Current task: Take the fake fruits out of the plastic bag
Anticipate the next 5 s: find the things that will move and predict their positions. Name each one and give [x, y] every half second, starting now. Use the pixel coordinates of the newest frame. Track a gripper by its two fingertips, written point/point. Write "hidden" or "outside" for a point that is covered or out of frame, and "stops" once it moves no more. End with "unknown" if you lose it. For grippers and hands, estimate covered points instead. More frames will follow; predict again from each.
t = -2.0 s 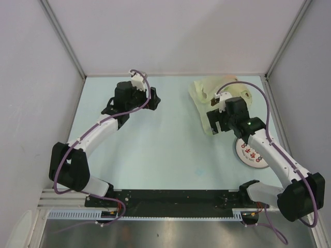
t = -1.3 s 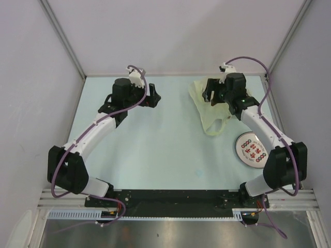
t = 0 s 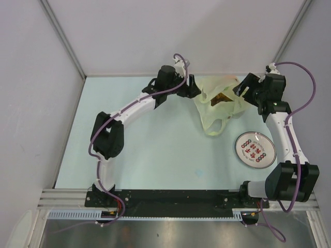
pale green plastic bag: [219, 101] [219, 100] [218, 99] [176, 81] [155, 87] [152, 104] [153, 103] [153, 103] [153, 103] [151, 88] [155, 91]
brown longan cluster: [221, 99] [220, 98] [219, 97] hidden hidden hidden hidden hidden [148, 107] hidden hidden
robot's left gripper: [191, 89]/[201, 92] [196, 98]/[199, 97] [195, 89]/[195, 89] [148, 42]/[148, 42] [131, 79]/[131, 79] [111, 84]/[129, 96] [133, 89]/[137, 111] [133, 96]/[134, 113] [127, 102]/[127, 102] [122, 51]/[122, 51] [126, 82]/[126, 82]
robot's right gripper: [234, 89]/[246, 96] [226, 111]/[238, 116] [217, 126]/[217, 126] [204, 65]/[204, 65] [195, 79]/[195, 79] [180, 94]/[180, 94] [184, 91]/[184, 91] [184, 92]/[184, 92] [184, 86]/[184, 86] [179, 52]/[179, 52] [193, 65]/[193, 65]

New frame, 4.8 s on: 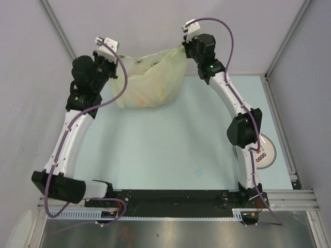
pale green plastic bag: [149, 79] [160, 103] [158, 101] [159, 99] [158, 86] [158, 69] [155, 70] [159, 93] [159, 93] [159, 92] [158, 90]
yellow bell pepper: hidden [149, 107] [149, 102] [160, 94] hidden hidden hidden [140, 102] [139, 100] [139, 98] [139, 96]
green and orange mango: hidden [140, 111] [139, 105] hidden hidden hidden hidden [137, 110] [136, 106] [136, 105] hidden
orange fruit: [142, 103] [146, 121] [146, 120] [145, 118] [146, 107] [146, 92] [141, 82] hidden hidden hidden hidden
brown longan cluster: hidden [157, 103] [156, 100] hidden hidden hidden hidden [151, 101] [152, 99] [151, 98] [149, 95]
yellow banana: hidden [164, 96] [159, 96] [152, 95] hidden hidden hidden hidden hidden hidden [151, 90]
dark purple grapes: hidden [174, 92] [173, 95] [172, 90] hidden hidden hidden hidden [160, 97] [162, 94] [165, 86]
robot's left gripper: [116, 56]/[116, 56] [132, 98]/[132, 98] [134, 89]/[134, 89] [134, 81]/[134, 81] [135, 78]/[135, 78] [127, 28]/[127, 28] [125, 65]/[125, 65] [141, 99]/[141, 99] [139, 94]/[139, 94] [135, 92]/[135, 92] [133, 91]/[133, 91]
robot's right gripper: [187, 43]/[187, 43] [195, 93]/[198, 91] [194, 95]/[201, 92] [200, 84]/[209, 83] [199, 87]/[199, 87] [197, 36]/[197, 36] [194, 55]/[194, 55] [199, 104]/[211, 100] [223, 138]/[234, 135] [228, 146]/[239, 145] [233, 149]/[238, 148]

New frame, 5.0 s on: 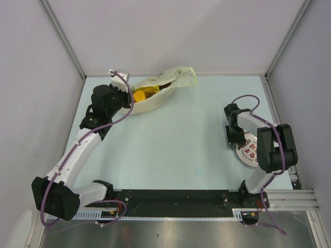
pale green plastic bag: [158, 90] [158, 90] [157, 90] [157, 90] [156, 91] [156, 91] [164, 91] [178, 95] [177, 99] [177, 99] [180, 101]
white plate with red characters: [255, 149] [230, 145] [200, 146] [192, 149] stops
yellow bell pepper: [139, 96] [139, 96] [139, 97] [139, 97] [140, 98] [140, 99] [142, 99] hidden hidden [168, 102] [169, 105]
brown longan cluster: [149, 95] [149, 95] [149, 95] [149, 95] [150, 96] [150, 97] [152, 97] hidden hidden hidden [178, 102]
yellow banana: [151, 90] [151, 90] [151, 89] [151, 90] [153, 91] [153, 91] [155, 91] hidden [178, 93] [175, 96] [176, 97]
robot's left gripper: [133, 91]/[133, 91] [132, 91]/[132, 91] [132, 93]/[132, 93] [132, 99]/[132, 99] [131, 102]/[131, 102] [132, 104]/[132, 104] [139, 97]/[139, 97] [157, 82]/[157, 82] [155, 93]/[155, 93] [154, 94]/[154, 94] [152, 103]/[152, 103]
robot's right gripper: [233, 149]/[238, 148] [213, 151]/[215, 150] [186, 158]/[187, 157] [172, 174]/[172, 173] [168, 111]/[175, 104] [186, 81]/[197, 78] [206, 75]/[217, 72] [229, 75]/[242, 72] [184, 94]/[191, 88] [179, 106]/[183, 103] [183, 108]/[187, 105]

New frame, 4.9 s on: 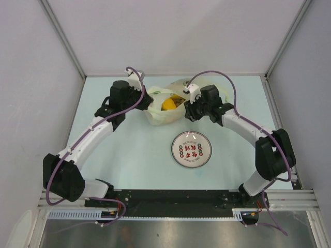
pale green plastic bag: [181, 101] [179, 101] [178, 103] [175, 104] stops
yellow bell pepper: [169, 105] [169, 106] [168, 108] [167, 109] [167, 109] [167, 108] [169, 109] [178, 114] [191, 139] [193, 139] [194, 139]
robot's left gripper: [152, 99]/[152, 99] [151, 103]/[151, 103] [148, 113]/[148, 113] [145, 119]/[145, 119] [145, 120]/[145, 120] [145, 119]/[145, 119] [146, 114]/[146, 114] [146, 112]/[146, 112] [147, 108]/[147, 108] stops
robot's right gripper: [185, 116]/[189, 113] [174, 109]/[176, 107] [169, 120]/[172, 117] [163, 114]/[173, 106] [159, 109]/[171, 100] [163, 108]/[170, 101] [164, 110]/[171, 102] [174, 116]/[179, 107] [190, 144]/[190, 132] [192, 142]/[194, 132] [190, 142]/[194, 132]

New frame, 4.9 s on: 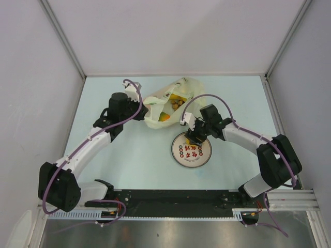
pale green plastic bag: [173, 103] [174, 104] [174, 104] [174, 104] [172, 105] [169, 108] [168, 109] [168, 109] [168, 107] [169, 105] [170, 105]
green and orange mango: [164, 117] [164, 118] [164, 118] [164, 118] [162, 118] [159, 120] [160, 121] [160, 120] [160, 119] [164, 113] [178, 120]
robot's left gripper: [147, 109]/[147, 109] [148, 110]/[148, 110] [148, 110]/[148, 110] [147, 109]/[147, 109] [144, 110]/[144, 110] [135, 117]/[135, 117] [137, 122]/[137, 122] [138, 122]/[138, 122] [137, 119]/[137, 119] [136, 105]/[136, 105] [138, 110]/[138, 110]
robot's right gripper: [191, 142]/[194, 132] [191, 142]/[195, 129] [191, 143]/[196, 128] [181, 131]/[188, 118] [168, 111]/[168, 111] [160, 126]/[160, 126] [154, 123]/[164, 113] [155, 122]/[164, 114] [155, 123]/[161, 116] [159, 119]/[163, 109] [177, 116]/[180, 105]

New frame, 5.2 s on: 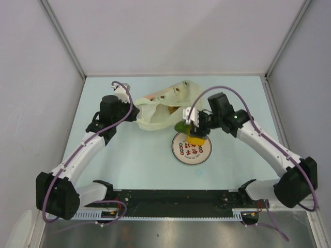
pale green plastic bag: [171, 106] [171, 106] [171, 107] [171, 107] [171, 107] [171, 107] [169, 106] [166, 106] [163, 110] stops
green and orange mango: [186, 128] [201, 154] [201, 154] [201, 154] [201, 154] [198, 150] stops
robot's left gripper: [138, 110]/[138, 110] [140, 110]/[140, 110] [140, 112]/[140, 112] [140, 112]/[140, 112] [140, 112]/[140, 112] [141, 114]/[141, 114] [138, 112]/[138, 112] [134, 108]/[134, 108] [130, 116]/[130, 116] [131, 112]/[131, 112] [137, 111]/[137, 111]
robot's right gripper: [190, 135]/[190, 123] [207, 161]/[204, 149] [207, 160]/[203, 149] [206, 160]/[202, 150] [206, 160]/[201, 150] [210, 158]/[206, 143] [175, 115]/[178, 106] [153, 110]/[156, 107] [152, 134]/[153, 133] [150, 116]/[154, 111] [145, 111]/[153, 108]

